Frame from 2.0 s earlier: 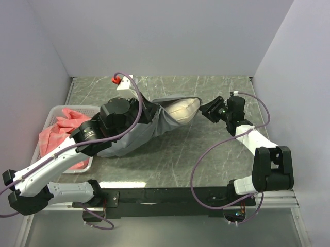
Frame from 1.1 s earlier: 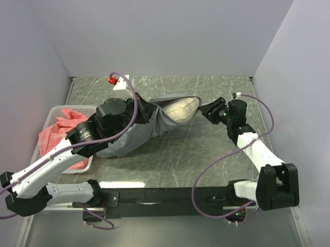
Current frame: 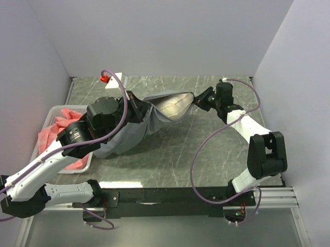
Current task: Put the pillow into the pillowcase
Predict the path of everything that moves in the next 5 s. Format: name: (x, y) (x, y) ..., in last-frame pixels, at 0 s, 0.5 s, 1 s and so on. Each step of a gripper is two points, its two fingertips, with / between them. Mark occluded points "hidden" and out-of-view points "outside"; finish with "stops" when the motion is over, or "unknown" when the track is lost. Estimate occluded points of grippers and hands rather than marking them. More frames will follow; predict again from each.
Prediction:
cream pillow: (154, 115) (152, 107) hidden hidden hidden hidden hidden hidden hidden hidden hidden
grey pillowcase: (141, 124) (150, 105) (183, 75) (180, 67) (174, 59) (180, 98) (179, 117) (173, 64) (173, 117) (169, 133) (168, 127)
robot's left gripper: (149, 103)/(149, 103) (137, 76)/(137, 76) (129, 38)/(129, 38) (119, 14)/(119, 14) outside (97, 41)/(97, 41) (96, 23)/(96, 23) (102, 8)/(102, 8) (108, 94)/(108, 94) (121, 140)/(121, 140) (128, 139)/(128, 139)
robot's right gripper: (191, 100)/(192, 101) (215, 63)/(215, 63) (259, 19)/(259, 19) (247, 7)/(247, 7) outside (290, 49)/(290, 49) (281, 23)/(281, 23) (257, 10)/(257, 10) (250, 101)/(250, 101) (221, 139)/(221, 139) (212, 134)/(212, 134)

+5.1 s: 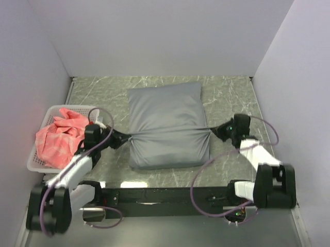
grey pillowcase: (168, 126) (167, 108) (167, 109) (169, 119) (170, 128) stops
robot's left gripper: (130, 136)/(130, 136) (135, 120)/(135, 120) (130, 133)/(130, 133) (130, 154)/(130, 153) (128, 155)/(130, 153) (129, 153)/(132, 150) (143, 151)/(149, 149) (149, 151)/(156, 150) (154, 158)/(164, 158) (185, 163)/(196, 168) (172, 146)/(184, 149)
robot's right gripper: (212, 129)/(212, 129) (210, 103)/(210, 103) (220, 119)/(220, 119) (225, 149)/(225, 150) (225, 152)/(230, 160) (219, 152)/(222, 156) (212, 158)/(218, 163) (216, 160)/(217, 161) (217, 156)/(219, 158) (218, 144)/(224, 150) (215, 163)/(220, 168)

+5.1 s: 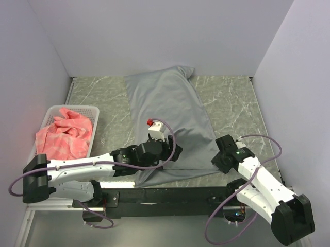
robot's left gripper: (170, 146)/(182, 148) (167, 149)/(179, 151) (167, 148)/(179, 150) (166, 148)/(178, 150) (161, 153)/(171, 154) (163, 161)/(174, 164) (158, 165)/(169, 169) (172, 170)/(172, 170) (163, 160)/(176, 163) (161, 164)/(164, 165) (175, 177)/(175, 177)
robot's right gripper: (214, 163)/(220, 169) (214, 163)/(220, 169) (217, 166)/(217, 166) (218, 166)/(218, 166) (222, 161)/(223, 162) (222, 163)/(225, 167) (218, 159)/(222, 162) (219, 157)/(223, 160) (205, 154)/(215, 161) (202, 139)/(216, 145) (225, 139)/(225, 139)

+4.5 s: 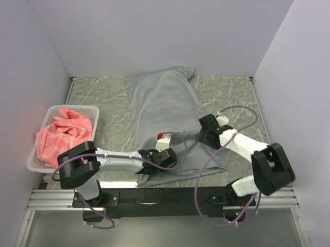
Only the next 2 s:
robot's left gripper: (163, 164)/(164, 164) (175, 178)/(175, 178) (173, 177)/(180, 180) (144, 152)/(161, 151) (134, 152)/(151, 148)
robot's right gripper: (203, 140)/(216, 146) (226, 139)/(226, 139) (206, 134)/(217, 140) (196, 134)/(210, 139) (197, 134)/(212, 139)

